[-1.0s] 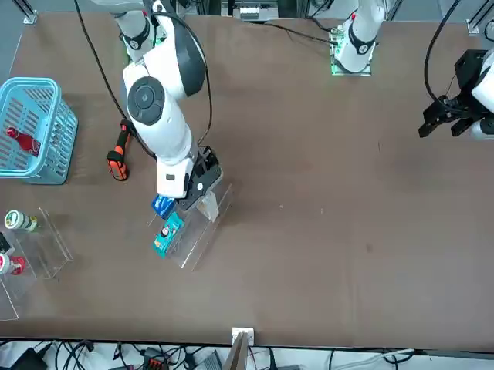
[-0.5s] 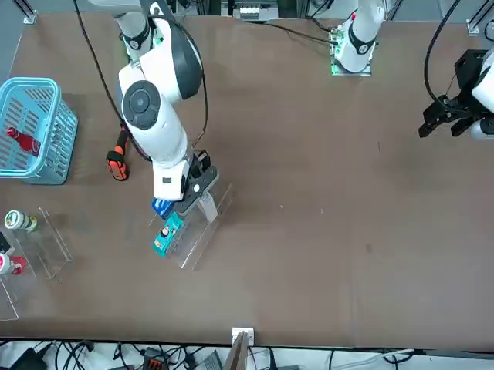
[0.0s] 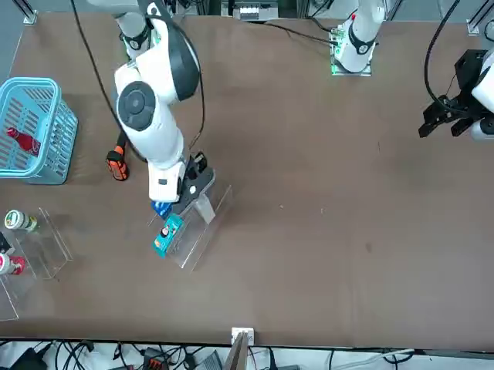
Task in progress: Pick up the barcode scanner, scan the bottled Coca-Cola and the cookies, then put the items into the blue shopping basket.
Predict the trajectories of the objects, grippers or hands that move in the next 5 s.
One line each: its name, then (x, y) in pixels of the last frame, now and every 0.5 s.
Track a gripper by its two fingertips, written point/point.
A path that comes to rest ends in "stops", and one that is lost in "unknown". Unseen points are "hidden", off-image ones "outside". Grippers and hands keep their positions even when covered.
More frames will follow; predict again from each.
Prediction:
white cookie box: (201, 206) (157, 195) (63, 148) (24, 126) (17, 117) (25, 115) (34, 113) (40, 112) (38, 113) stops
left gripper: (205, 195)/(192, 205) (157, 179)/(142, 191) (56, 132)/(37, 144) (14, 110)/(7, 127) (8, 102)/(0, 119) (18, 106)/(1, 119) (24, 111)/(3, 121) (26, 115)/(3, 122) (31, 115)/(8, 122) (70, 107)/(37, 119) (83, 114)/(49, 120)

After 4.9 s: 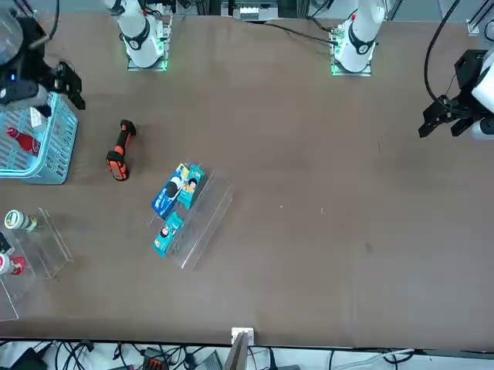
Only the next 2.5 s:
left gripper: (83, 108)/(48, 116) (86, 131)/(53, 132) (96, 125)/(63, 126) (89, 130)/(58, 129) (81, 121)/(50, 119) (81, 120)/(50, 117)

